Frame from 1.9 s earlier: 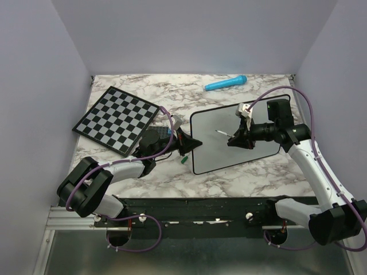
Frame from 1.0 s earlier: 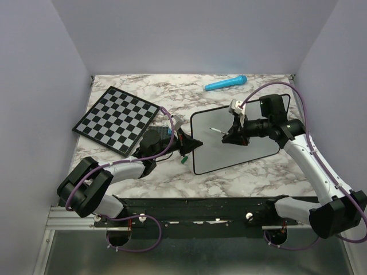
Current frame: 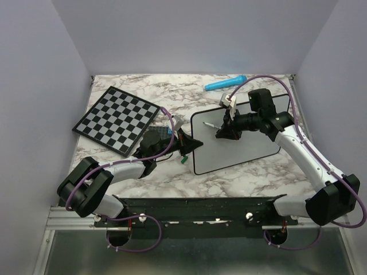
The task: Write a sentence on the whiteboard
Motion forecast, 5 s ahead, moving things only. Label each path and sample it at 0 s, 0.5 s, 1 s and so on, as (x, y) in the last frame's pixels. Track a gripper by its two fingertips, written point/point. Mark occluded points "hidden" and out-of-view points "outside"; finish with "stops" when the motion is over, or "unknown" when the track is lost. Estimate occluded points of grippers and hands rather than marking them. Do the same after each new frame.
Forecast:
white marker pen: (218, 128) (220, 127) (223, 125) (223, 126) (220, 127) (222, 136) (222, 132) (221, 131) (222, 131) (225, 129) (228, 131)
robot's right gripper: (216, 135)/(216, 134) (217, 133)/(218, 132) (223, 131)/(223, 130) (219, 135)/(220, 134) (219, 133)/(219, 132) (220, 142)/(221, 142) (220, 139)/(220, 138) (219, 138)/(220, 137) (220, 138)/(220, 137) (223, 135)/(224, 135) (226, 137)/(227, 137)

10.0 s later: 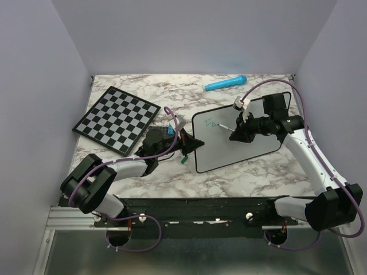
white marker pen: (232, 130) (233, 125) (233, 125) (232, 128) (234, 129) (235, 130) (235, 131) (236, 129) (238, 125) (238, 125) (238, 130)
robot's right gripper: (230, 137)/(231, 136) (230, 131)/(231, 130) (230, 131)/(231, 131) (230, 135)/(231, 135) (232, 134)/(233, 133) (232, 137)/(233, 136) (233, 138)/(233, 137) (234, 135)/(234, 135) (237, 131)/(237, 131) (236, 131)/(236, 130) (236, 137)/(237, 136)

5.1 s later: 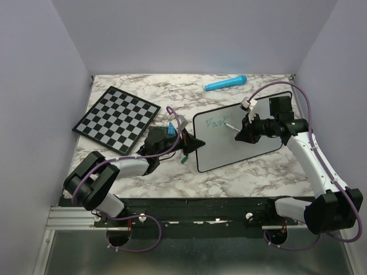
white marker pen: (239, 131) (241, 124) (241, 125) (241, 128) (242, 126) (244, 125) (245, 127) (246, 127) (249, 127) (248, 132) (247, 134)
robot's left gripper: (205, 141)/(205, 141) (205, 141)/(205, 141) (205, 141)/(205, 141) (205, 141)/(205, 141) (205, 141)/(205, 141) (205, 142)/(205, 142) (205, 141)/(205, 141) (205, 141)/(205, 141) (204, 142)/(204, 142) (199, 143)/(199, 143) (198, 145)/(198, 145)
robot's right gripper: (236, 137)/(237, 136) (239, 129)/(239, 128) (239, 128)/(239, 127) (238, 138)/(239, 137) (239, 132)/(240, 131) (241, 131)/(242, 130) (242, 136)/(243, 136) (243, 132)/(244, 131) (247, 133)/(248, 132) (246, 138)/(247, 137) (245, 140)/(246, 139)

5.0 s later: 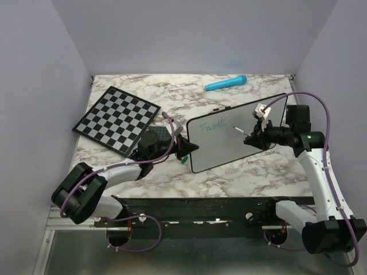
white marker pen: (247, 135) (246, 136) (247, 131) (247, 127) (247, 124) (246, 122) (245, 123) (245, 128) (245, 129) (246, 126) (246, 125)
robot's right gripper: (245, 140)/(246, 139) (244, 141)/(244, 140) (244, 137)/(245, 136) (244, 133)/(245, 132) (244, 129)/(245, 128) (243, 127)/(244, 126) (242, 129)/(243, 128) (242, 134)/(243, 133) (242, 137)/(242, 136) (243, 132)/(244, 131) (244, 130)/(244, 130)

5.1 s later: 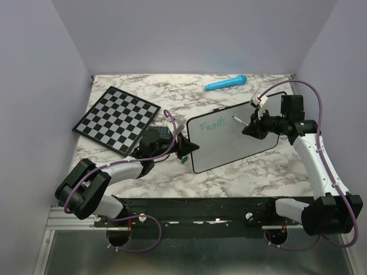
robot's right gripper: (244, 130)/(244, 130) (244, 132)/(244, 131) (243, 140)/(244, 139) (243, 131)/(244, 130) (243, 130)/(243, 129) (243, 130)/(243, 129) (245, 129)/(246, 128) (248, 128)/(248, 127) (247, 129)/(248, 128) (247, 133)/(247, 132) (248, 134)/(249, 133)

